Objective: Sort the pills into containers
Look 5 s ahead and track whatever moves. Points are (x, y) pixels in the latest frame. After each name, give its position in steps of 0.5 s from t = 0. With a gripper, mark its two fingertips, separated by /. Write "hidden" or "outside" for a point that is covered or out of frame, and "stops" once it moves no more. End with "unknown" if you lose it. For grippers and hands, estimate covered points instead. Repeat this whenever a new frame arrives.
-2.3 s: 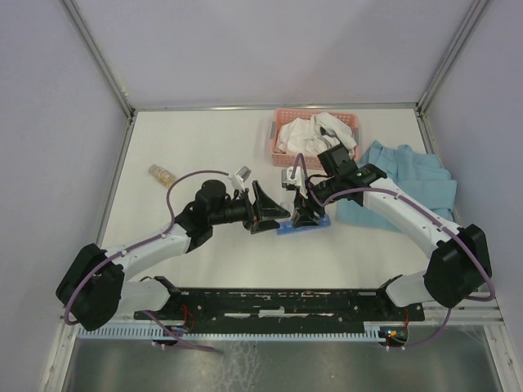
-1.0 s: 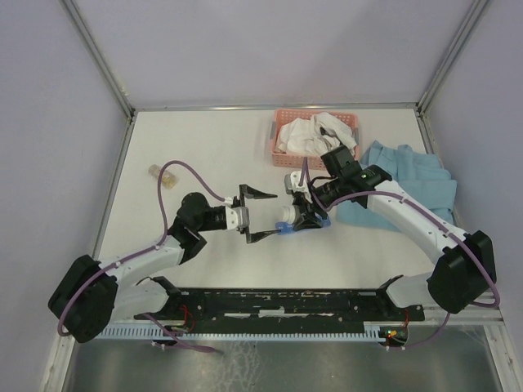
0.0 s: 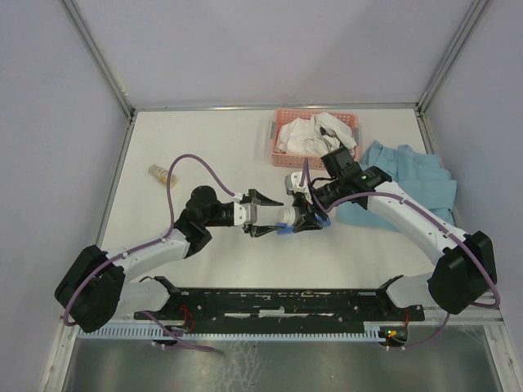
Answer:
robot's left gripper: (284, 206)/(284, 227) (285, 208)/(285, 227) (286, 208)/(287, 225) (283, 210)/(287, 219) (281, 212)/(286, 210) (280, 214)/(285, 208) (278, 213)/(282, 205) (272, 213)/(276, 205) (229, 202)/(236, 196) (204, 205)/(214, 199) (200, 207)/(209, 201)

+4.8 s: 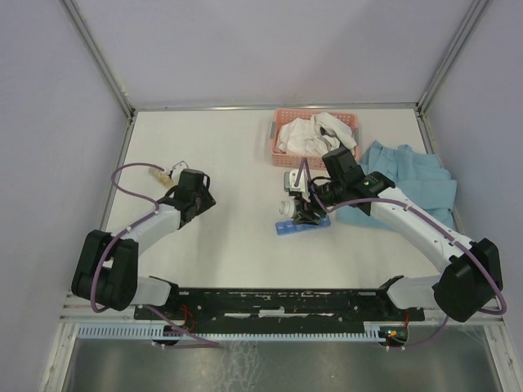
white pill bottle: (295, 209) (295, 209) (296, 209) (308, 179) (329, 150) (365, 121) (351, 148) (333, 179) (317, 209) (317, 215) (315, 218)
robot's left gripper: (201, 206)/(210, 200) (199, 206)/(209, 200) (194, 208)/(212, 197) (208, 202)/(227, 191) (218, 194)/(233, 192) (221, 196)/(234, 195) (223, 184)/(234, 184) (232, 187)/(249, 188) (219, 184)/(237, 182) (228, 180)/(247, 181) (222, 181)/(241, 180)
robot's right gripper: (293, 222)/(292, 205) (293, 222)/(292, 205) (293, 221)/(293, 204) (295, 214)/(296, 198) (325, 125)/(333, 112) (345, 135)/(350, 114) (340, 142)/(346, 123) (315, 186)/(319, 169) (312, 220)/(313, 204) (315, 227)/(314, 212) (316, 230)/(314, 216)

